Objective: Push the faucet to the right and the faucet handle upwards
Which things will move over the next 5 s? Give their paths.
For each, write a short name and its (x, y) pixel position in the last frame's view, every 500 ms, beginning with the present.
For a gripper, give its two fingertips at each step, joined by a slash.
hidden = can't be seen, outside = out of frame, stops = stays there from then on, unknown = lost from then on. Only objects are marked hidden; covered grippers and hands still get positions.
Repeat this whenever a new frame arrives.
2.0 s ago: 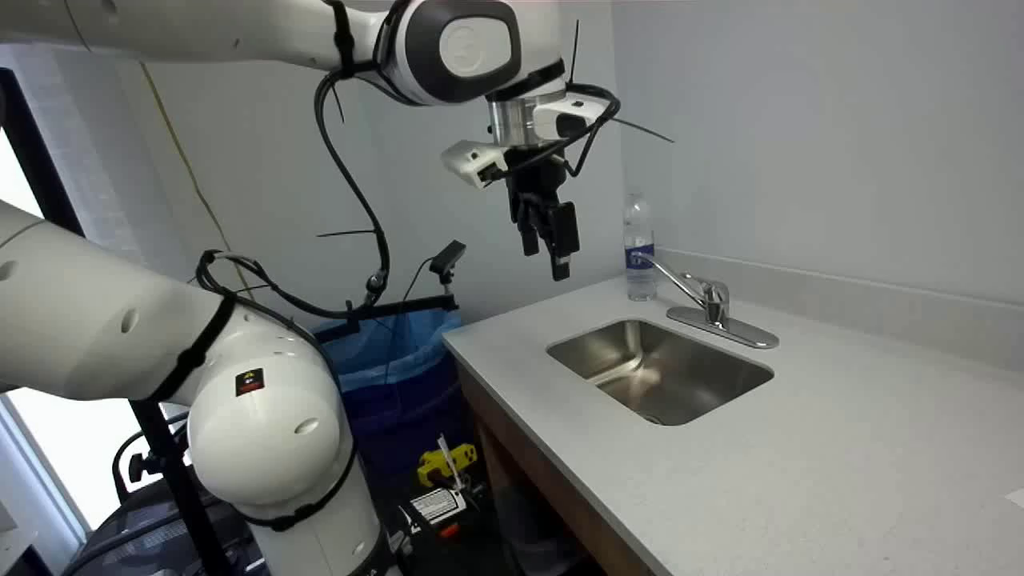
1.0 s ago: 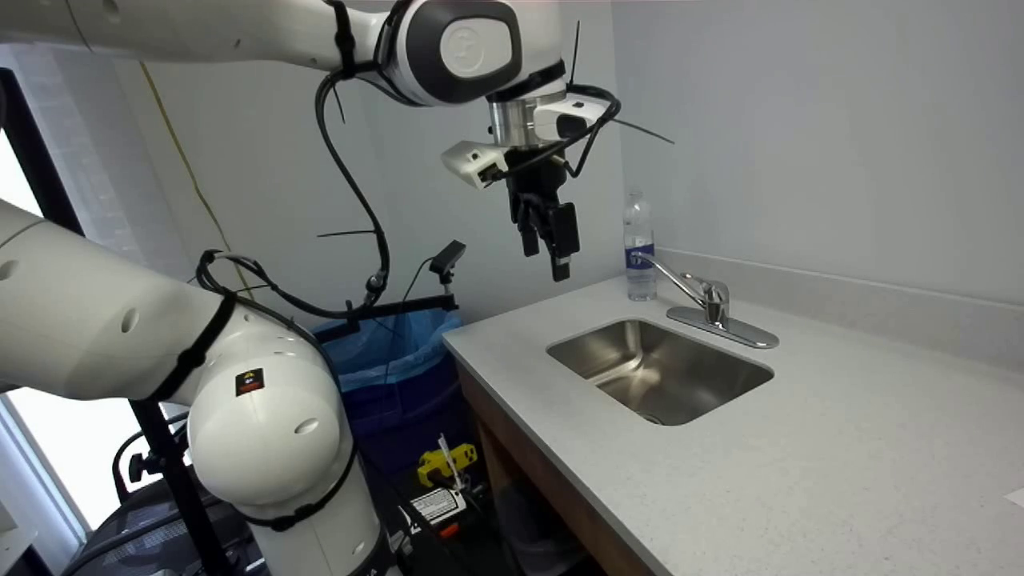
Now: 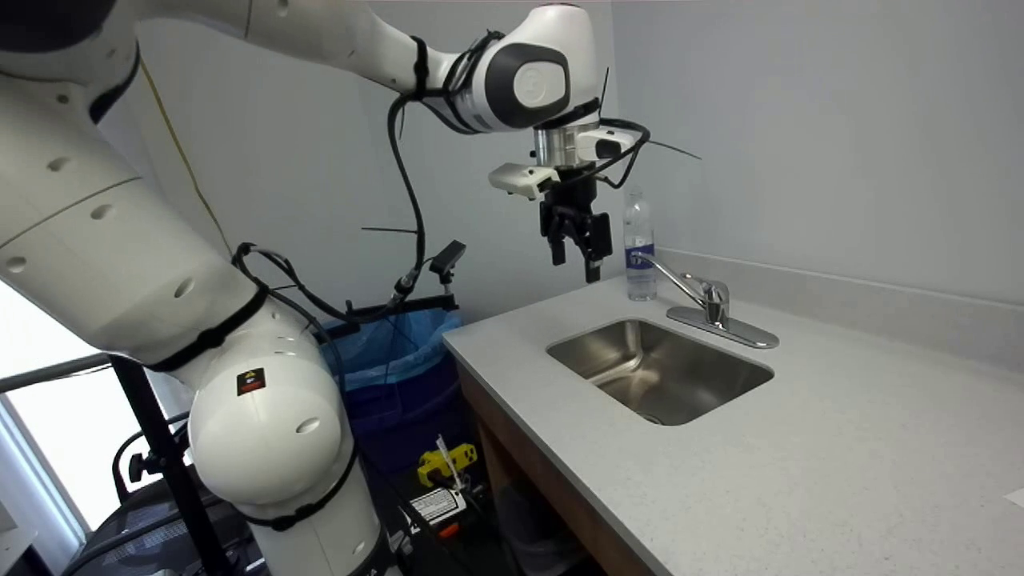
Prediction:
gripper: (593, 280)/(562, 265) (627, 268)/(592, 257) (637, 267)/(602, 257) (637, 268)/(601, 258) (632, 273)/(601, 260) (644, 257)/(614, 245) (660, 249)/(630, 236) (667, 258)/(639, 243) (659, 268)/(635, 250) (651, 276)/(629, 259) (656, 287)/(635, 271)

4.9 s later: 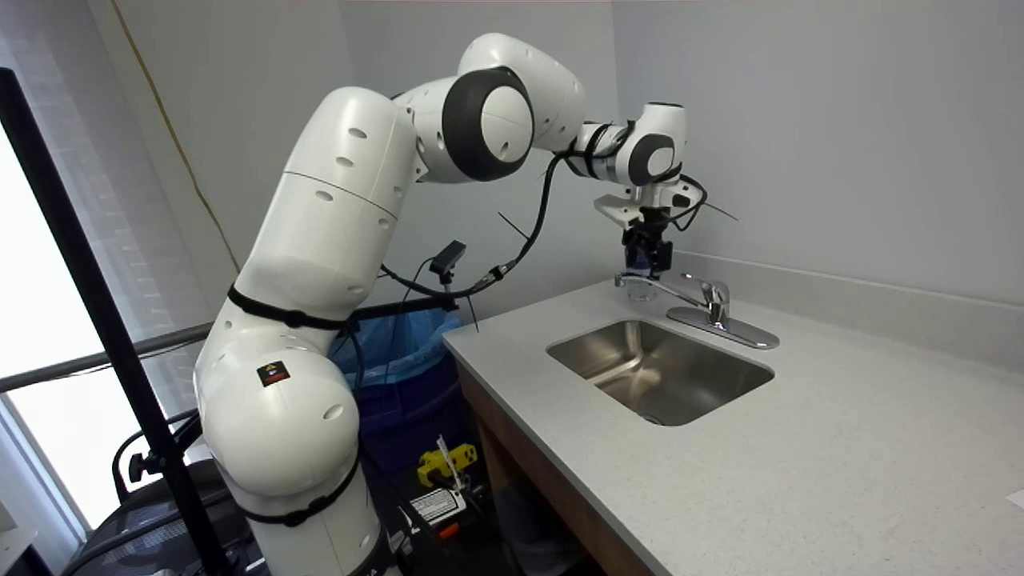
gripper: (653, 284)/(632, 267) (669, 290)/(647, 276) (676, 286)/(652, 274) (674, 286)/(650, 275) (682, 284)/(657, 270) (690, 281)/(665, 265) (689, 271)/(665, 255) (687, 262)/(662, 244) (684, 252)/(659, 234) (679, 244)/(655, 226) (675, 220)/(650, 203)

